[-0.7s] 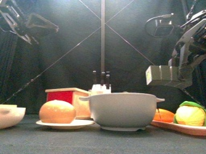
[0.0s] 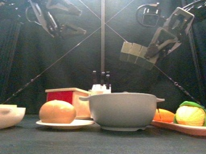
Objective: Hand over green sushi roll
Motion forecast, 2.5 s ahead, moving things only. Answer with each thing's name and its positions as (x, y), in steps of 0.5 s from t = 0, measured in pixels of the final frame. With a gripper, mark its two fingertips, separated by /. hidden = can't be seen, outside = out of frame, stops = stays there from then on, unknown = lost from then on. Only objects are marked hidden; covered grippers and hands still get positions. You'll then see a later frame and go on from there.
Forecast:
green sushi roll: (139, 55) (128, 55) (126, 55) (126, 55) (125, 56) (123, 59)
left gripper: (81, 13)/(86, 32) (107, 27)/(107, 45) (121, 36)/(115, 51) (124, 44)/(118, 54) (127, 48)/(121, 56) (123, 50)/(118, 57)
right gripper: (146, 57)/(145, 59) (135, 58)/(135, 60) (133, 58)/(133, 60) (133, 58)/(133, 60) (132, 57)/(133, 60) (131, 53)/(132, 58)

